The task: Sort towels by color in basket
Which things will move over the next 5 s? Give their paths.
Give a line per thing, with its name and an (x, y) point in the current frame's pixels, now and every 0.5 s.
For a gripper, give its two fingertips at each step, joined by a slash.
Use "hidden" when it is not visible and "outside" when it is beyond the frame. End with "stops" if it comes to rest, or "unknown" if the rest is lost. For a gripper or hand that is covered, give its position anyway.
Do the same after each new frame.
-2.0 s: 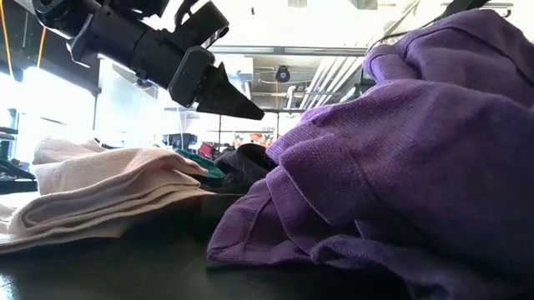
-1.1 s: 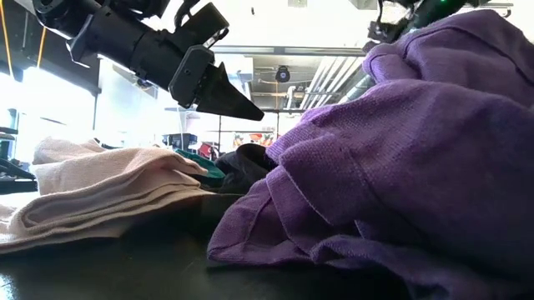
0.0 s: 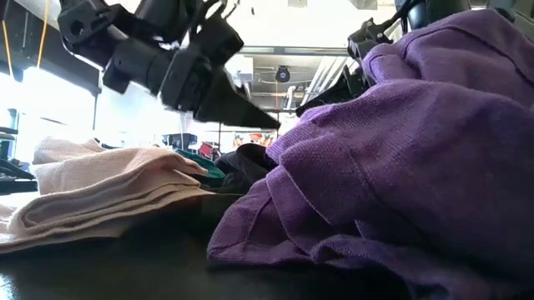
black towel: (245, 173) (245, 178) (243, 119) (213, 96) (165, 127) (139, 152) (139, 149) (139, 153) (134, 160) (132, 162) (131, 165)
left gripper: (277, 128)/(279, 124) (266, 184)/(268, 178) (223, 87)/(229, 82) (182, 50)/(188, 45) (155, 105)/(161, 102) (133, 148)/(143, 146) (123, 115)/(136, 114) (140, 126)/(155, 126) (132, 154)/(146, 154) (121, 124)/(133, 128) (126, 170)/(138, 172)
right gripper: (296, 112)/(299, 107) (298, 109)/(300, 103) (299, 111)/(301, 105) (300, 112)/(301, 107) (300, 113)/(302, 108) (300, 113)/(302, 108) (300, 113)/(302, 108) (302, 114)/(304, 109) (306, 115)/(307, 110) stops

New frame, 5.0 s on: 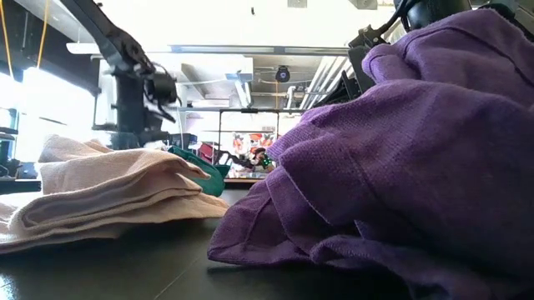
green towel: (190, 172) (190, 172) (190, 172) (190, 172) (190, 172) (190, 172) (190, 172) (197, 179) (206, 164) (192, 72) (158, 33)
left gripper: (126, 170)/(138, 172) (132, 150)/(142, 150) (120, 130)/(130, 131) (122, 162)/(132, 164) (134, 143)/(142, 145) (175, 113)/(183, 112) (170, 143)/(180, 139) (165, 180)/(178, 176) (187, 163)/(192, 159) (192, 50)/(197, 46) (155, 19)/(161, 16)
right gripper: (307, 115)/(309, 110) (308, 115)/(310, 110) (311, 115)/(313, 110) (316, 117)/(317, 112) (317, 117)/(319, 112) (317, 117)/(319, 112) (318, 117)/(319, 112) (318, 117)/(320, 111) (323, 101)/(324, 95) (345, 45)/(342, 32) (351, 65)/(347, 55)

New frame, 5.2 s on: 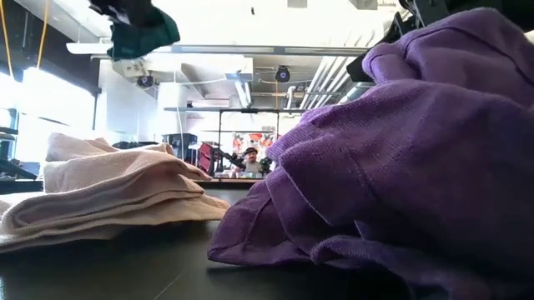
green towel: (144, 34) (135, 100) (132, 122) (129, 145) (126, 151) (124, 155) stops
left gripper: (142, 26)/(148, 23) (143, 93)/(149, 91) (133, 115)/(143, 114) (124, 137)/(136, 137) (122, 146)/(135, 147) (121, 150)/(134, 151) (124, 115)/(136, 117) (126, 163)/(139, 164) (131, 139)/(143, 139) (137, 116)/(148, 113) (144, 121)/(156, 117)

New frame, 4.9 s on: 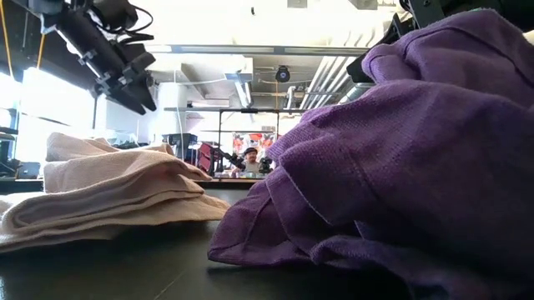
pale pink towel: (105, 195) (105, 195) (105, 195) (105, 195) (105, 195) (105, 195) (105, 195) (136, 192) (177, 188) (257, 150) (322, 114)
left gripper: (143, 114)/(154, 110) (147, 140)/(159, 136) (151, 152)/(163, 149) (153, 135)/(165, 135) (196, 63)/(200, 52) (199, 63)/(203, 53) (200, 68)/(203, 61) (191, 64)/(194, 57) (177, 56)/(181, 51) (173, 59)/(177, 54) (178, 71)/(182, 66)
right gripper: (349, 77)/(345, 68) (349, 77)/(345, 68) (349, 77)/(345, 68) (349, 77)/(345, 68) (336, 82)/(334, 68) (246, 103)/(243, 91) (151, 124)/(147, 115) (169, 144)/(169, 138) (228, 162)/(232, 159) (297, 127)/(302, 127) (341, 83)/(346, 85)

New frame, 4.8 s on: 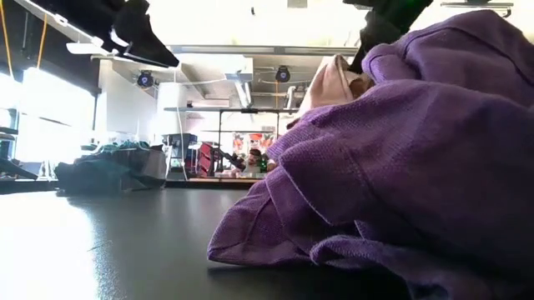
pale pink towel: (332, 105) (302, 132) (299, 178) (299, 178) (297, 179) (295, 182) (293, 183) (291, 184) (287, 187) stops
left gripper: (175, 67)/(179, 62) (184, 79)/(188, 74) (199, 89)/(204, 84) (238, 135)/(247, 127) (259, 165)/(269, 156) (269, 183)/(277, 176) (266, 182)/(276, 173) (263, 180)/(275, 171) (255, 183)/(270, 174) (256, 183)/(271, 173) (268, 164)/(277, 155)
right gripper: (349, 73)/(353, 75) (326, 103)/(331, 105) (324, 140)/(332, 140) (349, 138)/(357, 135) (349, 145)/(358, 141) (334, 158)/(342, 154) (328, 163)/(337, 160) (322, 167)/(333, 165) (319, 168)/(330, 167) (310, 181)/(322, 179) (296, 188)/(307, 186)

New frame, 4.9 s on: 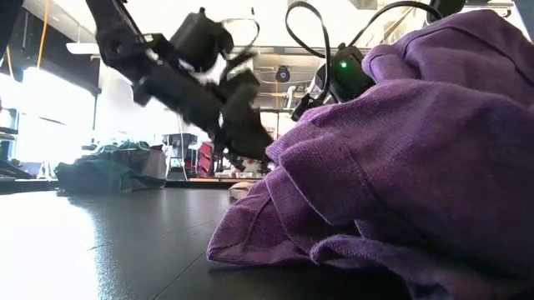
pale pink towel: (284, 186) (284, 185) (285, 184) (285, 184) (285, 184) (285, 184) (286, 179) (317, 146) hidden hidden hidden
left gripper: (268, 163)/(277, 153) (271, 168)/(278, 160) (273, 173)/(278, 167) (272, 179)/(276, 174) (270, 182)/(274, 178) (269, 182)/(273, 178) (259, 177)/(266, 172) (235, 167)/(245, 161) (232, 166)/(237, 161) (239, 167)/(244, 162) (240, 167)/(245, 162)
right gripper: (296, 188)/(307, 187) (297, 187)/(306, 186) (298, 186)/(305, 185) (313, 172)/(321, 170) (321, 162)/(332, 161) (307, 174)/(318, 173) (302, 178)/(310, 177) (330, 140)/(335, 138) (408, 96)/(413, 94) (440, 114)/(448, 113) (424, 116)/(434, 114)

